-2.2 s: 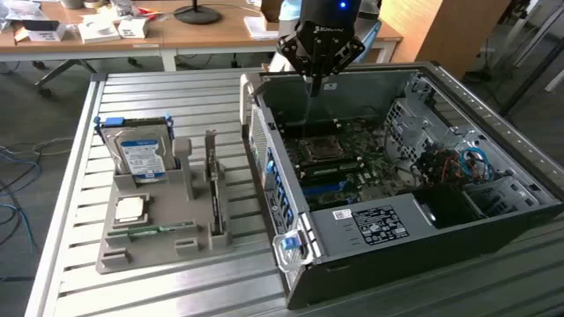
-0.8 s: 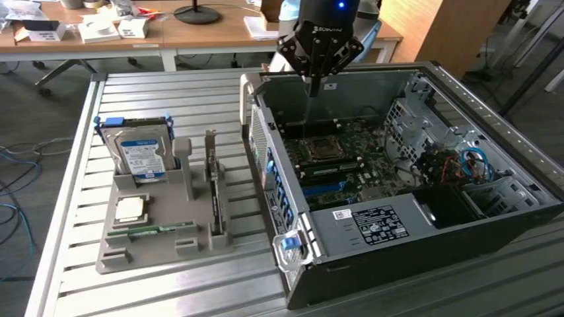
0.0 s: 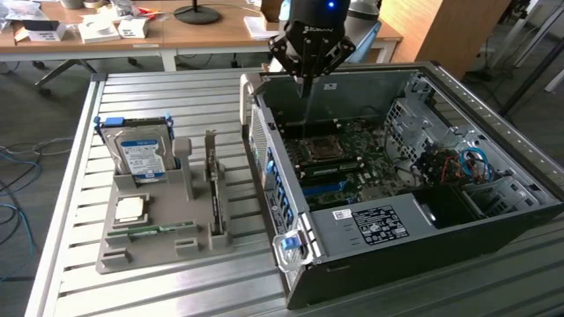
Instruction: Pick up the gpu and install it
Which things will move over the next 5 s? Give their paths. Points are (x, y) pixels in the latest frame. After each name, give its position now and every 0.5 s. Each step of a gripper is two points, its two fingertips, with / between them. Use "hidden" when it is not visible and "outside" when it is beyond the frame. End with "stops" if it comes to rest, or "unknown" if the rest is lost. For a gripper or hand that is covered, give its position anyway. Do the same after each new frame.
gripper: (299, 108)/(299, 108) (290, 109)/(290, 109) (280, 110)/(279, 110) (269, 111)/(268, 111) (259, 111)/(258, 111) (251, 112)/(250, 112) (243, 112)/(243, 112) (233, 112)/(232, 113) (223, 113)/(222, 113) (214, 114)/(213, 114) (208, 114)/(207, 114)

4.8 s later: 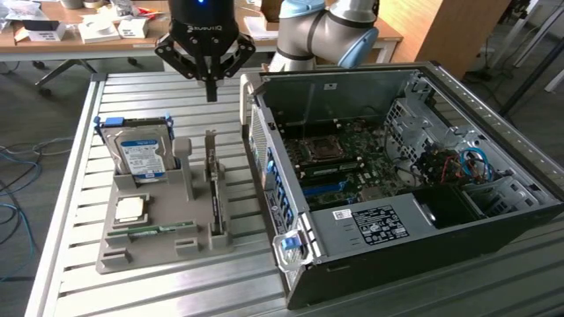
gripper: (210, 114)/(209, 114) (207, 114)/(206, 114) (207, 114)/(206, 114) (207, 118)/(207, 118) (208, 123)/(208, 123) (209, 128)/(209, 128) (209, 131)/(209, 131) stops

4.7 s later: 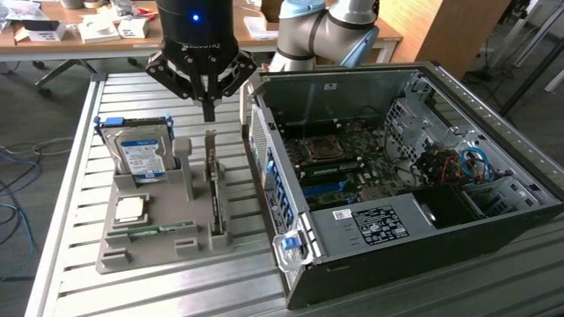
gripper: (208, 134)/(208, 134) (208, 134)/(208, 134) (214, 134)/(202, 135) (219, 133)/(197, 135) (219, 135)/(197, 136) (219, 139)/(197, 141) (219, 144)/(198, 145) (220, 148)/(198, 149) (220, 152)/(199, 154) (220, 156)/(199, 158) (220, 160)/(199, 162)

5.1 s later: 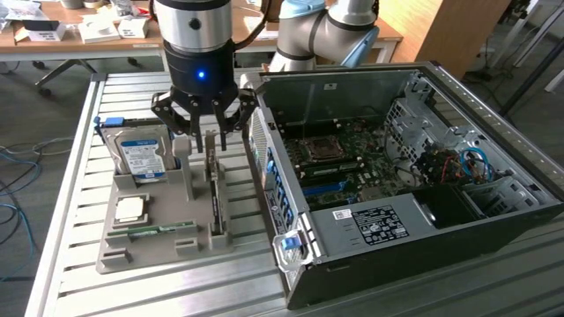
gripper: (220, 161)/(200, 162) (220, 164)/(200, 166) (220, 167)/(200, 169) (221, 168)/(200, 169) (221, 170)/(201, 171) (222, 173)/(201, 175) (222, 175)/(201, 177) (222, 176)/(201, 178) (222, 177)/(202, 179) (222, 180)/(202, 182) (222, 183)/(202, 185)

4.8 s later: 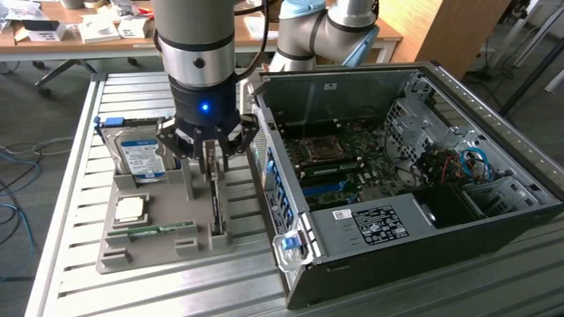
gripper: (222, 182)/(202, 184) (222, 185)/(203, 187) (222, 187)/(203, 188) (223, 188)/(203, 190) (223, 191)/(203, 193) (223, 193)/(203, 195) (223, 194)/(204, 196) stops

